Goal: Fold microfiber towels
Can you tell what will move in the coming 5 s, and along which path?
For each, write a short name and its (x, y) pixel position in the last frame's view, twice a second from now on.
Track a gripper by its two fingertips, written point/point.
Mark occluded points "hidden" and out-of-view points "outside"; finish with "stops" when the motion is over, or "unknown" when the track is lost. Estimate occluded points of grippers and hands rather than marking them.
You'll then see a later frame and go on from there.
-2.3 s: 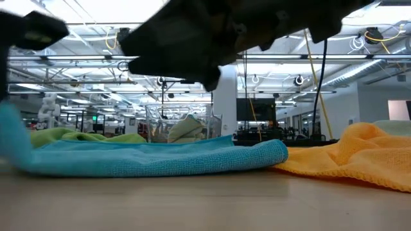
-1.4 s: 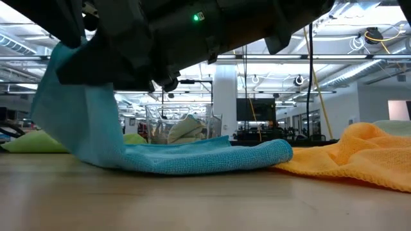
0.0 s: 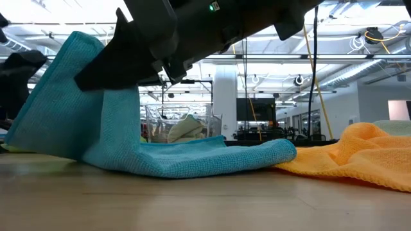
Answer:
blue microfiber towel: (122, 130) (131, 121) (143, 104) (163, 65) (178, 83) (193, 102) (197, 99) (191, 85) (194, 66) (198, 65) (188, 92)
robot's left gripper: (40, 131)/outside (35, 142)/(31, 145) (63, 53)/(62, 53) outside (101, 24)/(101, 24) (113, 55)/(113, 55) (115, 55)/(115, 55) outside outside outside (93, 32)/(93, 31)
robot's right gripper: (81, 82)/(81, 83) (85, 66)/(85, 66) (116, 37)/(116, 37) outside (210, 13)/(210, 13) (240, 42)/(231, 52) (251, 25)/(250, 27) outside outside outside (234, 18)/(233, 19)

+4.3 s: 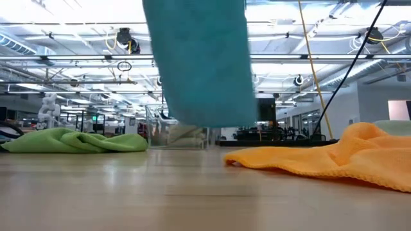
blue microfiber towel: (202, 55) (192, 81) (182, 108) (181, 125) (181, 134) (180, 140) (178, 145) (176, 150) (175, 152) (175, 153) (171, 154)
robot's left gripper: outside (101, 13)/(101, 13) (100, 62)/(100, 62) (122, 88)/(122, 88) (115, 109)/(115, 109) (95, 12)/(95, 11) (107, 88)/(106, 87) (112, 120)/(112, 119) (166, 87)/(168, 84) (135, 161)/(135, 164) (145, 103)/(145, 103)
robot's right gripper: outside (233, 6)/(233, 6) (223, 48)/(223, 48) (225, 87)/(225, 87) (213, 106)/(213, 106) (231, 59)/(230, 60) (224, 96)/(224, 96) (219, 118)/(219, 120) (212, 89)/(212, 93) (214, 153)/(214, 153) (211, 110)/(211, 110)

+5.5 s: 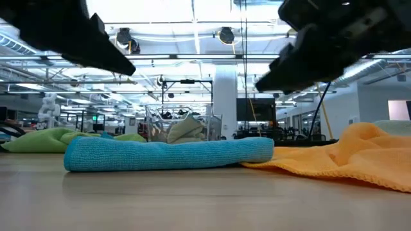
blue microfiber towel: (167, 154) (167, 154) (167, 154) (135, 154) (103, 154) (77, 153) (77, 153) (81, 152) (79, 144) (74, 135) (71, 128)
robot's left gripper: (133, 72)/(130, 69) (129, 128)/(109, 143) (104, 161)/(93, 172) (50, 157)/(45, 160) (17, 120)/outside (102, 81)/(83, 80) (157, 134)/(153, 149) (169, 153)/(170, 159) (166, 111)/(166, 111) (130, 88)/(130, 88) (115, 97)/(113, 97)
robot's right gripper: (259, 86)/(258, 87) (283, 92)/(274, 95) (273, 95)/(265, 98) (263, 96)/(257, 99) (268, 96)/(260, 98) (267, 96)/(260, 98) (268, 98)/(260, 100) (265, 97)/(258, 99) (269, 102)/(257, 103) (184, 129)/(177, 114) (168, 159)/(157, 123)

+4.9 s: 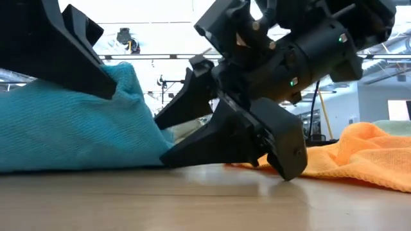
blue microfiber towel: (71, 127) (72, 130) (72, 130) (103, 122) (142, 112) (151, 108) (113, 111) (102, 102) (100, 101) (108, 106) (128, 108)
robot's left gripper: (118, 92)/(117, 92) (110, 98)/(109, 98) (116, 95)/(115, 95) (148, 51)/(148, 52) (186, 26)/(185, 26) (165, 72)/(165, 72) (123, 54)/(120, 52) (100, 7)/outside (118, 17)/(82, 7) (118, 15)/(117, 15) outside
robot's right gripper: (164, 164)/(156, 130) (166, 162)/(151, 127) (176, 171)/(169, 162) (209, 100)/(209, 100) (231, 29)/(231, 29) (230, 77)/(230, 77) (197, 78)/(197, 78) (193, 76)/(193, 76) (188, 72)/(188, 72) (197, 79)/(197, 79) (210, 16)/(210, 16)

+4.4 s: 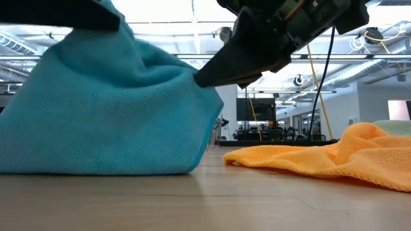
blue microfiber towel: (104, 105) (124, 108) (144, 111) (162, 104) (178, 82) (155, 103) (132, 116) (145, 137) (158, 141) (156, 139) (155, 136)
robot's left gripper: (121, 18)/(117, 19) outside outside (173, 20)/(173, 20) (204, 4)/(204, 4) (161, 57)/(160, 57) (74, 71)/(73, 71) (122, 104)/(121, 104) (144, 111)/(144, 112) (147, 124)/(148, 125) (153, 106)/(155, 106)
robot's right gripper: (195, 82)/(195, 82) (202, 27)/(202, 27) (227, 44)/(227, 44) (214, 64)/(214, 64) (222, 47)/(222, 47) (216, 94)/(216, 94) (183, 54)/(183, 54) (187, 104)/(187, 104) (193, 118)/(194, 118) (192, 79)/(192, 81) (167, 119)/(167, 119)

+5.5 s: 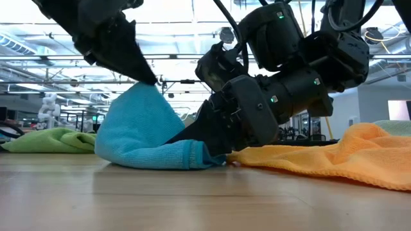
blue microfiber towel: (153, 133) (153, 139) (157, 142) (162, 144) (166, 146) (168, 146) (173, 131) (182, 96) (190, 82) (189, 110) (186, 117)
robot's left gripper: (153, 84)/(155, 83) (155, 70)/(157, 68) (134, 145)/(135, 147) (139, 122)/(139, 123) (142, 118)/(124, 139) (148, 149)/(136, 165) (148, 144)/(147, 145) (175, 68)/(175, 68) (184, 70)/(184, 71) (184, 99)/(184, 99) (182, 113)/(183, 114)
robot's right gripper: (165, 167)/(165, 167) (167, 171)/(167, 171) (168, 172)/(168, 172) (175, 158)/(175, 158) (175, 158)/(175, 158) (176, 158)/(176, 158) (203, 100)/(203, 100) (252, 70)/(252, 70) (254, 77)/(254, 77) stops

